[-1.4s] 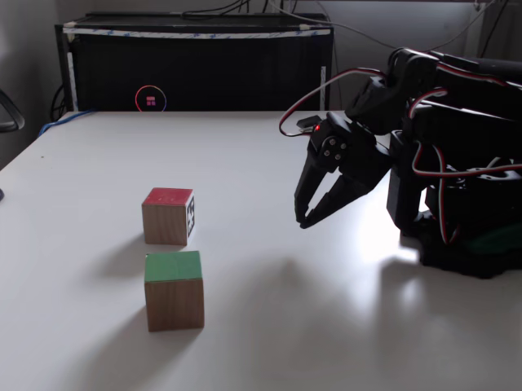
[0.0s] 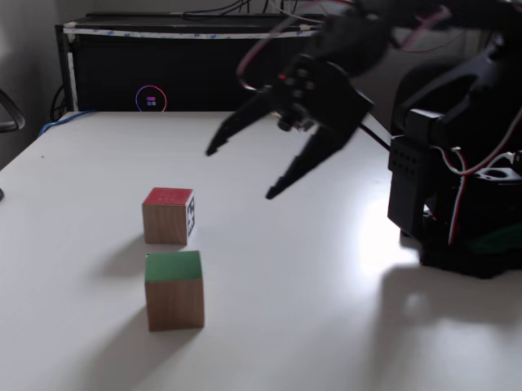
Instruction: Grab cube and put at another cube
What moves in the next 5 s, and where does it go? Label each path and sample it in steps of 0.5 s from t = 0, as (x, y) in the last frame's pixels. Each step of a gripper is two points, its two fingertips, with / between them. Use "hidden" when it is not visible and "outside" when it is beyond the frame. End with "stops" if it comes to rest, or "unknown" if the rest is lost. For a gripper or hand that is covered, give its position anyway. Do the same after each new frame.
wooden cube with green top: (175, 291) (175, 291) (175, 291) (175, 291) (175, 289) (175, 286) (169, 253) (159, 144) (160, 154) (167, 161) (175, 166)
gripper: (268, 199)/(215, 166) (241, 214)/(167, 191) (217, 250)/(136, 238) (220, 276)/(136, 271) (214, 294)/(137, 293) (201, 295)/(151, 293) (190, 267)/(139, 261) (181, 162)/(137, 143) (179, 169)/(142, 155) (184, 175)/(147, 161) (192, 179)/(156, 166)

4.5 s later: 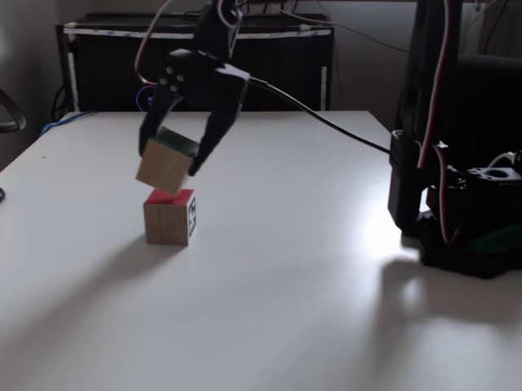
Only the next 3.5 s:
wooden cube with green top: (167, 161) (175, 166) (178, 172) (174, 175) stops
gripper: (184, 175)/(147, 161) (192, 179)/(156, 166) (197, 184)/(159, 172) (201, 176)/(136, 155) (270, 138)/(214, 83) (287, 219)/(252, 193) (301, 222)/(301, 222) unknown

